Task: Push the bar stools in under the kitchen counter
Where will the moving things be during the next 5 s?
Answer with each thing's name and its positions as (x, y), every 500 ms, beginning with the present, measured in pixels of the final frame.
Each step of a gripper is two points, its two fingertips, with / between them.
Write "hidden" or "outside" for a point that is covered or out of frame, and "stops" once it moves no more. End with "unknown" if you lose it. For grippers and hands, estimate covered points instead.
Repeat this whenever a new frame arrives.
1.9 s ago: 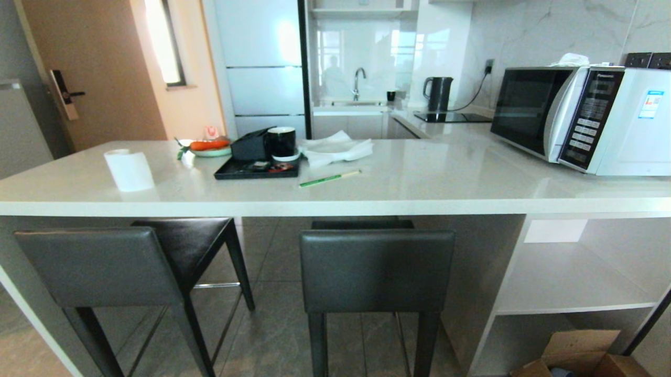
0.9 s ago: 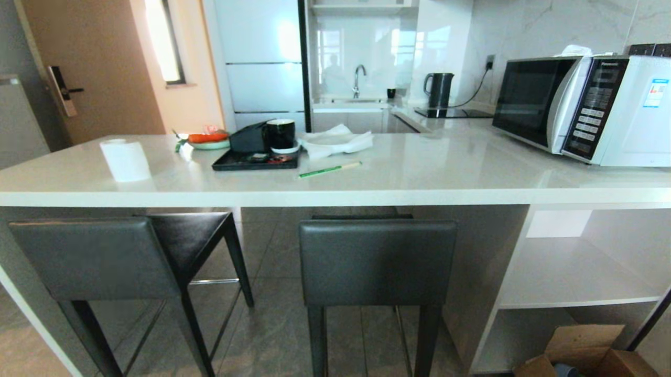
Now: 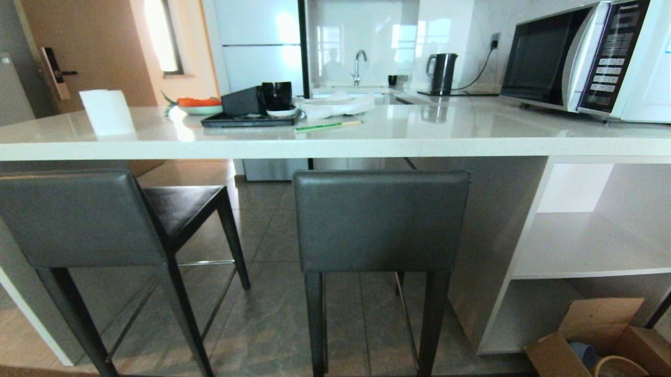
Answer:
dark grey leather bar stool: (377, 261) (377, 259) (382, 267) (392, 287) (402, 297) stops

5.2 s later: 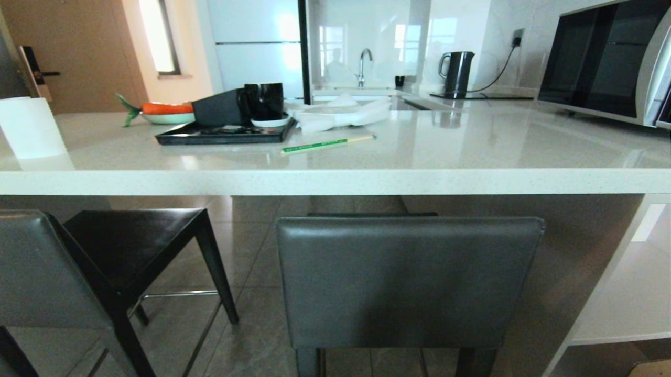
robot's left gripper: outside (146, 301)/outside (198, 278)/(205, 350) (183, 278)/(183, 340) (196, 275)/(198, 330) (225, 258)/(231, 307) (247, 259)/(259, 302) (252, 269)/(265, 309) (260, 257)/(273, 295) (288, 255)/(300, 297) (283, 251)/(296, 287)
robot's right gripper: outside outside (607, 323)/(607, 322) (629, 275)/(630, 274) (596, 343)/(595, 342) (565, 298)/(565, 297) (536, 281)/(536, 280) (536, 282)/(535, 281) (523, 280)/(523, 279) (516, 281)/(516, 280) (513, 276)/(512, 275)

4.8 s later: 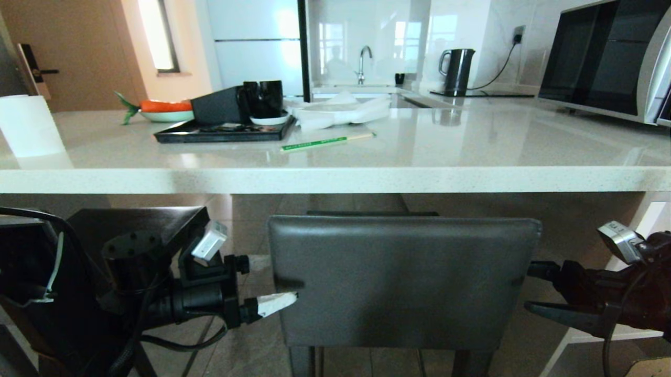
robot's left gripper: (283, 252)/(296, 288) (304, 253)/(323, 290) (304, 253)/(327, 287) (301, 252)/(324, 286) (302, 260)/(324, 297) (303, 259)/(326, 298) (309, 263)/(331, 304) (309, 263)/(332, 305) (309, 263)/(332, 306) (302, 264)/(325, 305) (269, 277)/(286, 318)
robot's right gripper: (515, 278)/(514, 277) (512, 278)/(511, 277) (506, 275)/(506, 274) (502, 278)/(501, 276) (502, 279)/(501, 277) (502, 279)/(501, 278) (502, 279)/(501, 278) (502, 281)/(501, 280) (503, 282)/(502, 281) (507, 281)/(507, 280) (544, 269)/(543, 268)

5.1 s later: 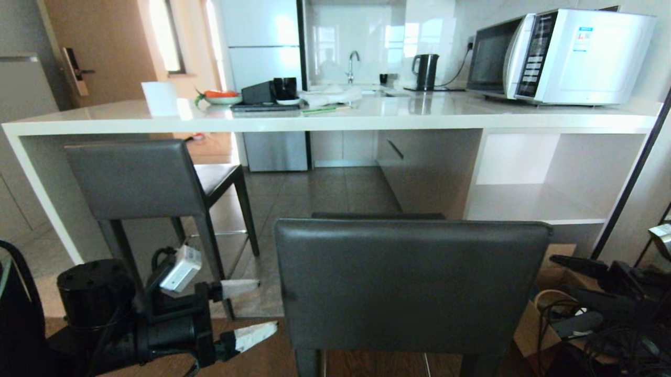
robot's left gripper: (261, 278)/(277, 320) (212, 269)/(225, 325) (135, 225)/(132, 274) (68, 189)/(36, 194) (36, 218)/outside outside stops
robot's right gripper: (556, 269)/(556, 268) (622, 275)/(622, 274) outside (625, 253)/(623, 251) outside stops

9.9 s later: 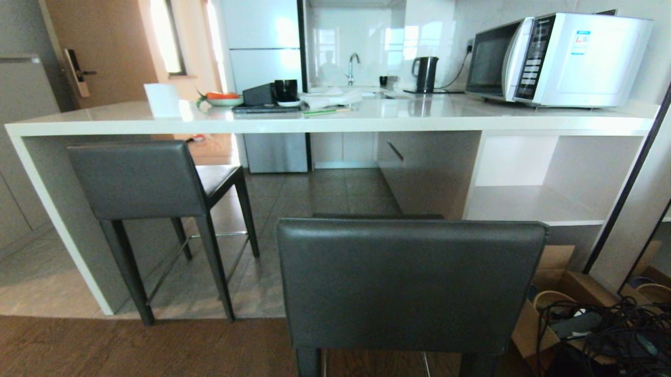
dark grey leather bar stool: (407, 301) (409, 296) (410, 292) (440, 289) (488, 286) (530, 284) (551, 281) (567, 279) (576, 278) (583, 277) (592, 281)

